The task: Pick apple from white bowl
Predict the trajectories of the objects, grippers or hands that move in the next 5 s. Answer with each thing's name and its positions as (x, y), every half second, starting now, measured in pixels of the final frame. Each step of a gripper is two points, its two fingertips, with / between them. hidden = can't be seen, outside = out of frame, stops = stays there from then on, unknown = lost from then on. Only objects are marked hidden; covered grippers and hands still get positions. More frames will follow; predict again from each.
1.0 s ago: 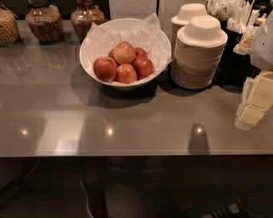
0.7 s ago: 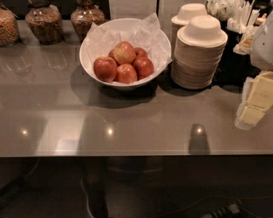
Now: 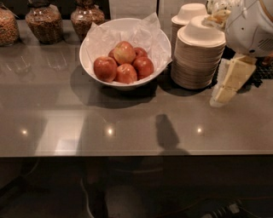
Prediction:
robot gripper: (215, 104)/(204, 22) (183, 92)/(166, 15) (151, 80)/(128, 7) (148, 78)/(121, 4) (146, 75)/(113, 0) (142, 72)/(100, 0) (137, 69)/(86, 0) (134, 66)/(76, 3) (133, 64)/(70, 13) (133, 64)/(71, 24) (135, 68)/(78, 32)

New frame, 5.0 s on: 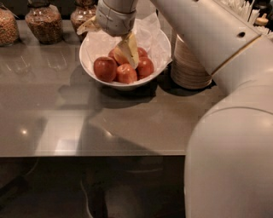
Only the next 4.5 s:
red apple: (105, 69) (105, 69) (105, 69) (105, 69) (105, 69) (105, 69) (105, 69) (105, 69) (105, 69) (108, 63)
robot gripper: (135, 68)/(78, 32) (131, 72)/(79, 35) (128, 77)/(79, 37) (120, 76)/(84, 46) (119, 77)/(84, 48) (121, 79)/(85, 49) (122, 81)/(86, 52) (117, 80)/(90, 59) (114, 79)/(92, 63) (118, 74)/(95, 57)

